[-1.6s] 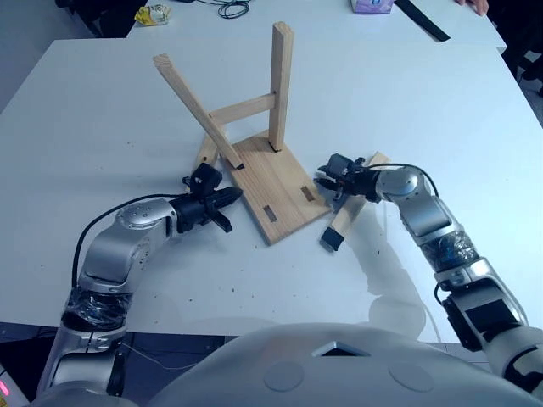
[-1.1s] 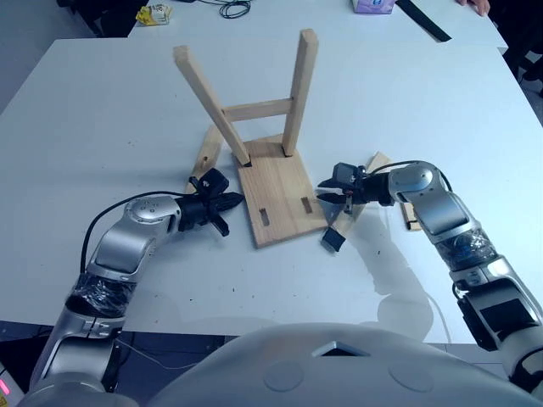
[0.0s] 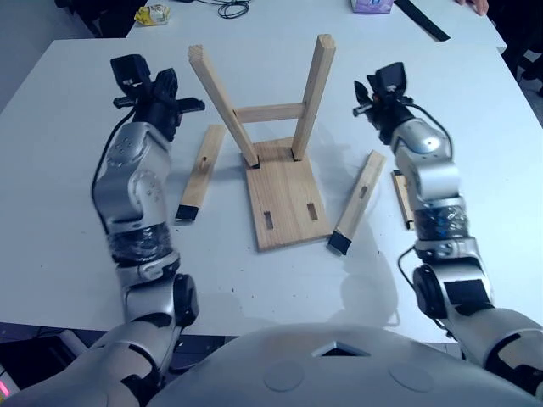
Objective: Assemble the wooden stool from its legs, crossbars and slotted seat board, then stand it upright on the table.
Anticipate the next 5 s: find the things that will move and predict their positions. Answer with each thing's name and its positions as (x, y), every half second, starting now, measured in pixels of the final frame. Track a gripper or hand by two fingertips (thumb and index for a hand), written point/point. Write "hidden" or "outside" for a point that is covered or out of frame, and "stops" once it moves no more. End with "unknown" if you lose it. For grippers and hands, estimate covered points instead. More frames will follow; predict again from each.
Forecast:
wooden stool seat board with two attached legs: (276, 158) (276, 160) (276, 162) (277, 165) (278, 168) (278, 170) (278, 170) (282, 177) (289, 190) (287, 189) (286, 186)
left gripper: (165, 71)/(172, 69) (181, 80)/(189, 78) (197, 89)/(205, 88) (214, 98)/(221, 98) (170, 42)/(182, 39) (186, 5)/(199, 3) (248, 0)/(261, 0) outside (237, 26)/(247, 26) (244, 157)/(252, 158) (253, 234)/(259, 237)
right gripper: (368, 75)/(356, 81) (357, 75)/(346, 82) (347, 75)/(337, 83) (336, 75)/(327, 83) (375, 44)/(362, 50) (370, 15)/(356, 18) (327, 0)/(315, 0) outside (309, 32)/(296, 37) (320, 139)/(311, 149) (322, 209)/(317, 221)

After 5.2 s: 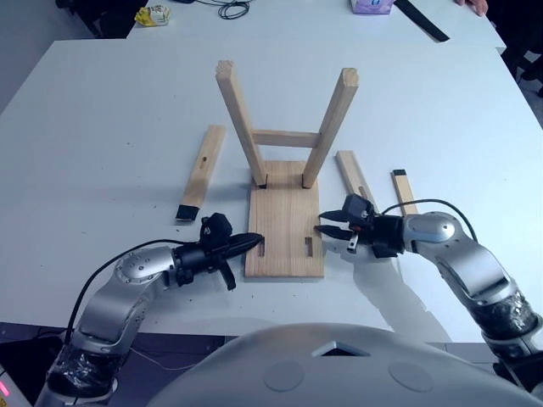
wooden stool seat board with two attached legs: (286, 184) (288, 157) stops
short wooden crossbar with black ends: (407, 199) (407, 199) (407, 199) (407, 199) (407, 199) (410, 199) (422, 133) (410, 21) (347, 40) (311, 108) (308, 132)
left gripper: (257, 234)/(263, 237) (260, 202)/(266, 204) (241, 168)/(247, 169) (175, 140)/(186, 136) (109, 112)/(126, 102) (92, 95)/(111, 84) (89, 57)/(108, 46) (88, 10)/(103, 0) outside (297, 72)/(306, 88) (299, 114)/(307, 137)
right gripper: (319, 215)/(314, 227) (317, 180)/(311, 192) (383, 132)/(365, 141) (398, 157)/(379, 162) (414, 182)/(393, 182) (417, 187)/(398, 189) (426, 120)/(411, 122) (417, 10)/(405, 11) (354, 31)/(346, 39) (313, 86)/(307, 108) (312, 109)/(306, 135)

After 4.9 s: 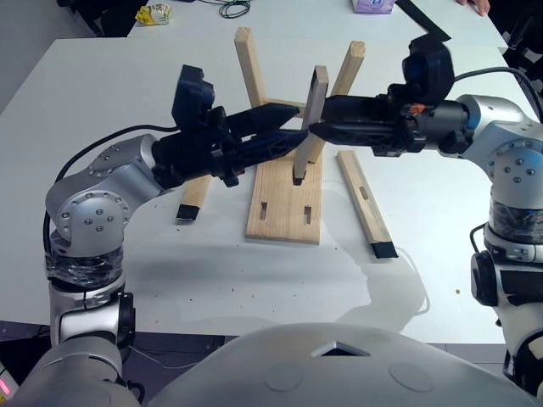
short wooden crossbar with black ends: (310, 126) (299, 157) (294, 164) (290, 170) (289, 172) (290, 173) (286, 172) (267, 169) (246, 179) (249, 190) (248, 186)
left gripper: (300, 110)/(308, 133) (294, 129)/(303, 155) (290, 143)/(302, 171) (294, 141)/(304, 167) (294, 145)/(302, 166) (294, 149)/(300, 167) (289, 149)/(294, 165) (269, 146)/(274, 163) (248, 158)/(252, 174) (252, 171)/(255, 187) (250, 167)/(254, 184)
right gripper: (316, 102)/(308, 128) (300, 139)/(297, 162) (289, 148)/(297, 170) (287, 154)/(289, 174) (287, 155)/(287, 177) (286, 157)/(286, 178) (283, 154)/(285, 176) (297, 148)/(300, 177) (333, 121)/(327, 150) (373, 104)/(363, 129) (386, 108)/(375, 131)

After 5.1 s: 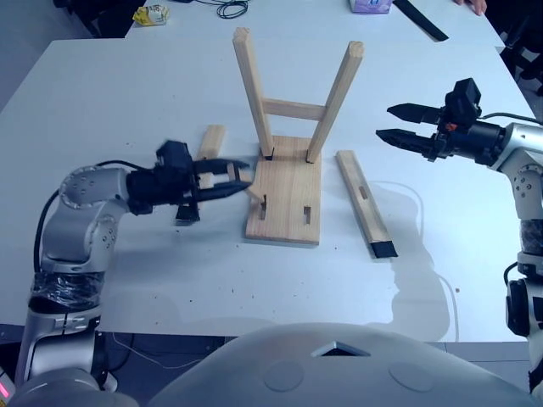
slotted wooden leg with black tip: (202, 173) (202, 173) (199, 171) (207, 174) (212, 176) (222, 187) (235, 203) (236, 203) (232, 198) (230, 201) (226, 198)
short wooden crossbar with black ends: (247, 184) (200, 151) (175, 149) (186, 144) (191, 152) (202, 161) (216, 171) (221, 177) (216, 173) stops
left gripper: (249, 165)/(253, 183) (201, 133)/(208, 148) (176, 131)/(183, 146) (188, 126)/(193, 142) (193, 134)/(198, 149) (204, 144)/(208, 160) (220, 154)/(221, 171) (225, 159)/(227, 176) (219, 155)/(221, 171) (219, 161)/(219, 176) (216, 160)/(213, 176)
right gripper: (387, 109)/(376, 132) (389, 110)/(377, 131) (382, 112)/(370, 131) (385, 124)/(372, 142) (381, 126)/(369, 144) (380, 139)/(367, 155) (382, 158)/(367, 173) (378, 154)/(364, 170) (377, 152)/(364, 167) (372, 166)/(359, 181) (372, 196)/(356, 205)

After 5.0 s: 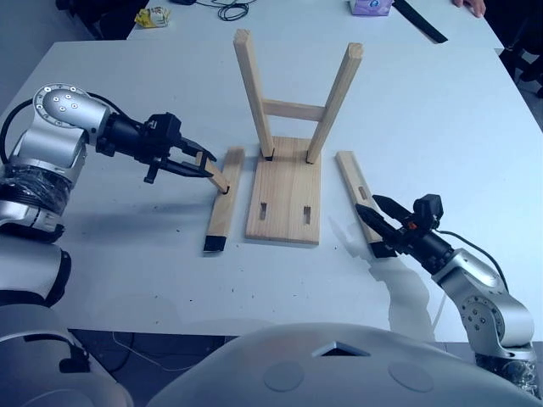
slotted wooden leg with black tip: (367, 203) (367, 203) (366, 203) (362, 203) (361, 203) (362, 203) (363, 203) (365, 202) (364, 201) (367, 184) (363, 182)
short wooden crossbar with black ends: (213, 172) (218, 174) (219, 169) (212, 173) (208, 177) (210, 175) (216, 172) (221, 166) (221, 161) (220, 162) (214, 163)
left gripper: (216, 160)/(213, 176) (223, 162)/(218, 178) (221, 159)/(216, 173) (215, 163)/(209, 177) (212, 166)/(206, 180) (215, 165)/(209, 178) (218, 155)/(214, 169) (211, 118)/(215, 141) (195, 57)/(216, 78) (178, 75)/(205, 74) (173, 60)/(201, 59)
right gripper: (372, 196)/(356, 205) (371, 194)/(353, 202) (365, 189)/(348, 196) (359, 189)/(342, 194) (357, 187)/(340, 190) (355, 187)/(338, 191) (356, 186)/(338, 191) (362, 185)/(345, 190) (367, 185)/(350, 191) (372, 169)/(356, 175) (367, 166)/(351, 173)
human hand: (458, 6)/(478, 17) (460, 9)/(479, 20) (459, 11)/(477, 22) (453, 10)/(472, 20) (453, 11)/(472, 21) (454, 14)/(473, 24) (457, 17)/(476, 28) (462, 11)/(481, 22) (464, 7)/(484, 18) (462, 7)/(482, 18) (456, 5)/(476, 16)

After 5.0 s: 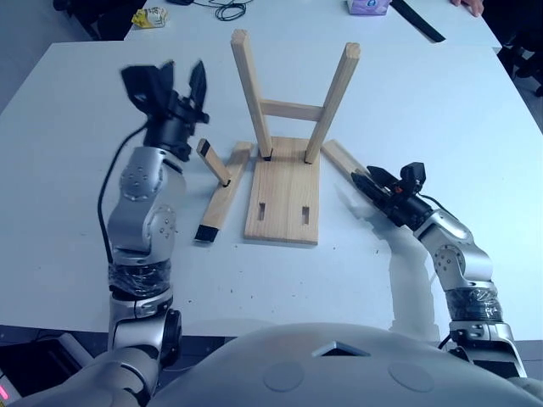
slotted wooden leg with black tip: (225, 192) (227, 191) (227, 191) (227, 191) (227, 191) (227, 191) (227, 191) (226, 189) (204, 158) (99, 18) (197, 27)
slotted wooden leg with black tip: (363, 182) (364, 182) (366, 182) (368, 184) (375, 194) (380, 196) (381, 197) stops
short wooden crossbar with black ends: (214, 163) (223, 164) (226, 165) (224, 164) (218, 162) (218, 163) (217, 163) (214, 161) (214, 159) hidden hidden
left gripper: (173, 60)/(201, 59) (204, 89)/(229, 89) (191, 79)/(217, 80) (162, 62)/(191, 69) (201, 156)/(226, 177) (204, 197)/(228, 210) (211, 198)/(237, 205) (208, 201)/(231, 206) (191, 171)/(211, 172) (98, 27)/(117, 17) (181, 50)/(203, 58)
right gripper: (367, 166)/(351, 173) (367, 167)/(352, 174) (369, 167)/(353, 174) (375, 169)/(358, 174) (388, 177)/(369, 180) (394, 178)/(375, 181) (399, 170)/(380, 174) (408, 137)/(388, 144) (407, 98)/(386, 106) (399, 6)/(380, 10) (362, 30)/(356, 48)

